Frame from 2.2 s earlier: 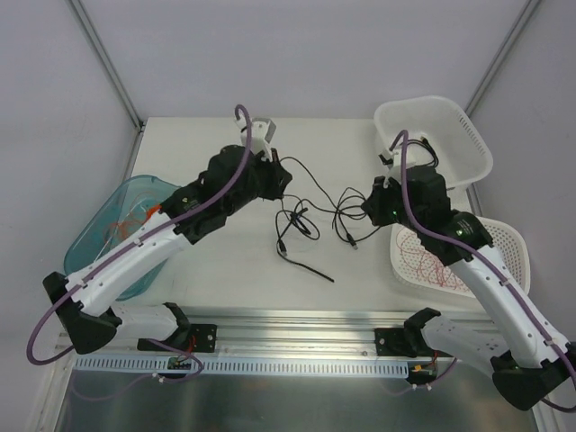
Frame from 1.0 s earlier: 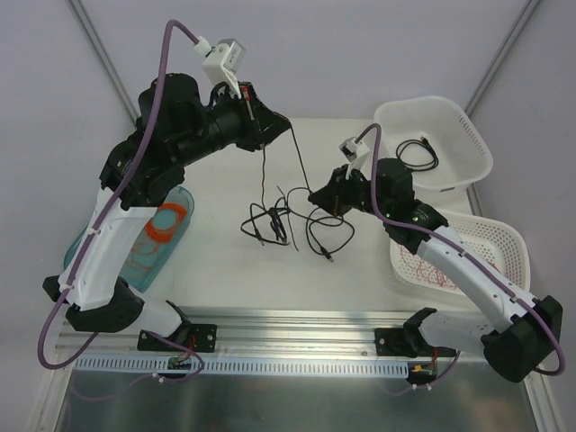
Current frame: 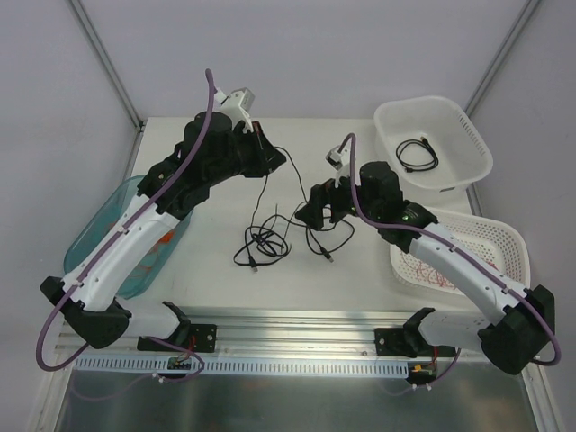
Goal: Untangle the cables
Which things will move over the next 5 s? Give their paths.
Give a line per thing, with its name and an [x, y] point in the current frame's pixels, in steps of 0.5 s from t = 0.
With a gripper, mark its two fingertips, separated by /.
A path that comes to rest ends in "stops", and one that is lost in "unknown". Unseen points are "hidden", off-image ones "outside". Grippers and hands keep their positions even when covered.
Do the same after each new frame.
thin black cable: [281, 196] [280, 196] [279, 198] [277, 206] [298, 190] [330, 160] [366, 130] [402, 101] [408, 119] [415, 137] [419, 151]
flat black cable: [262, 247] [263, 247] [263, 247] [262, 247] [264, 245] [268, 241] [270, 239] stops
robot's left gripper: [285, 157]/[286, 157] [286, 156]/[287, 156] [286, 154]/[287, 154] [278, 154]/[281, 153] [233, 173]/[259, 170] [248, 220]/[272, 223] [269, 232]/[292, 234] [254, 221]/[280, 216] [218, 193]/[249, 191] [207, 194]/[239, 196] [208, 195]/[240, 198]
robot's right gripper: [296, 214]/[317, 199] [270, 212]/[286, 194] [248, 218]/[261, 200] [254, 205]/[254, 205] [290, 191]/[290, 191] [302, 160]/[302, 160] [318, 122]/[318, 122] [387, 84]/[387, 84] [448, 64]/[448, 64] [419, 131]/[439, 141] [387, 132]/[418, 138]

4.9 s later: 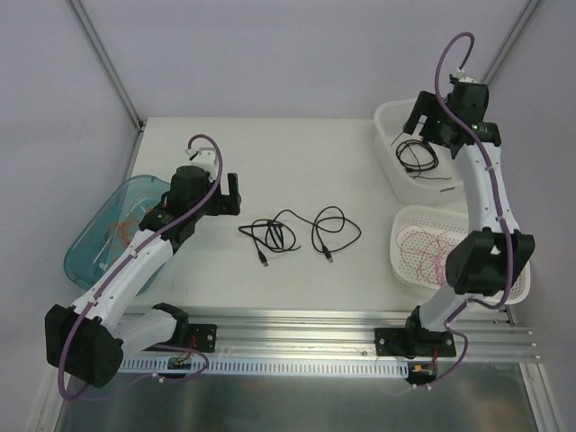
black USB cable: [304, 234] [304, 234] [304, 234] [304, 232] [304, 203] [308, 157] [330, 199] [330, 187] [322, 187] [320, 189] [318, 191]
flat black cable: [269, 236] [269, 236] [269, 236] [269, 236] [271, 222] [275, 196] [278, 218] [284, 214] [283, 215] [281, 218] [278, 220]
robot's left gripper: [208, 195]/[240, 198] [207, 195]/[239, 197] [199, 195]/[231, 194] [195, 195]/[226, 192] [195, 196]/[227, 193] [206, 197]/[237, 196] [221, 196]/[248, 197] [226, 196]/[252, 198] [237, 197]/[261, 202] [259, 209]/[278, 217] [269, 216]/[272, 217]
robot's right gripper: [407, 128]/[436, 138] [303, 221]/[328, 209] [264, 248]/[280, 239] [263, 244]/[265, 242] [268, 198]/[268, 198] [300, 149]/[300, 149] [312, 193]/[312, 193] [302, 163]/[302, 163] [303, 163]/[303, 163] [298, 166]/[299, 166] [299, 166]/[299, 166]

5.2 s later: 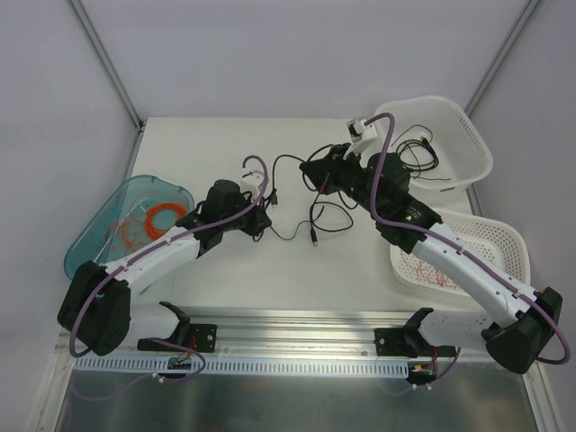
black USB cable: [317, 192] [324, 189] [339, 184] [354, 184] [336, 190] [340, 174] [369, 142] [400, 112] [440, 98] [440, 145] [430, 163]
flat black cable: [277, 221] [288, 231] [292, 235] [295, 225] [294, 227] [293, 234] [286, 236] [280, 237] stops
robot's left gripper: [271, 221]/[272, 222] [294, 231]/[294, 231] [289, 257]/[289, 257] [294, 242]/[295, 243] [317, 231]/[317, 232] [279, 245]/[280, 245] [244, 243]/[259, 240] [219, 197]/[250, 195] [200, 201]/[232, 202] stops
robot's right gripper: [303, 164]/[303, 164] [295, 167]/[295, 167] [342, 143]/[342, 143] [343, 157]/[343, 157] [311, 157]/[311, 157] [328, 142]/[328, 142] [343, 148]/[343, 148] [398, 48]/[398, 48] [449, 19]/[449, 19] [444, 106]/[444, 106] [425, 148]/[445, 165]

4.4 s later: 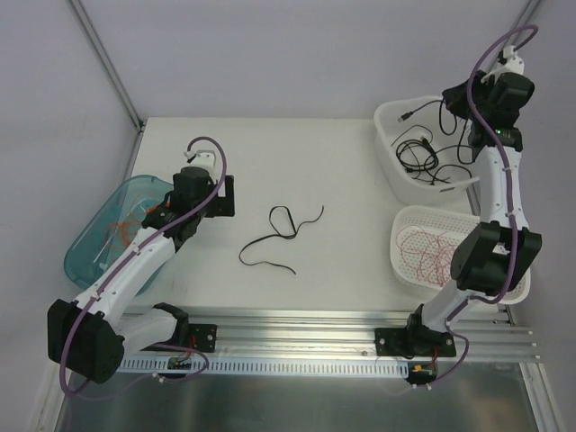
black USB cable: [442, 142] [430, 163] stops
flat black cable: [280, 237] [280, 237] [280, 237] [280, 237] [280, 237] [280, 239] [329, 188] [407, 109] [437, 101] [435, 134] [433, 162]
robot's left gripper: [198, 198]/[231, 200] [199, 199]/[232, 202] [197, 199]/[230, 201] [188, 199]/[221, 198] stops
robot's right gripper: [447, 93]/[448, 93] [427, 147]/[445, 163] [349, 158]/[376, 160] [290, 222]/[319, 220] [292, 228]/[311, 230] [301, 228]/[303, 228] [328, 204]/[328, 204] [431, 95]/[431, 95] [479, 73]/[479, 73] [489, 104]/[489, 104] [441, 138]/[461, 149]

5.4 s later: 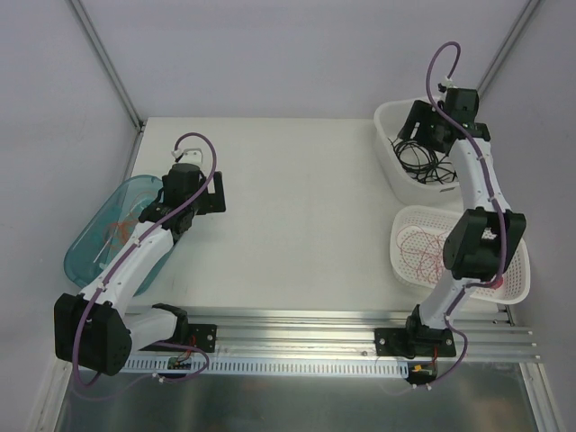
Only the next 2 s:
robot's left gripper: [187, 200]/[220, 198] [177, 190]/[212, 188] [122, 225]/[160, 220] [126, 248]/[162, 240] [126, 252]/[162, 243]
robot's right gripper: [402, 136]/[425, 144] [444, 141]/[483, 152] [451, 228]/[493, 236] [449, 270]/[491, 278] [444, 269]/[484, 278]

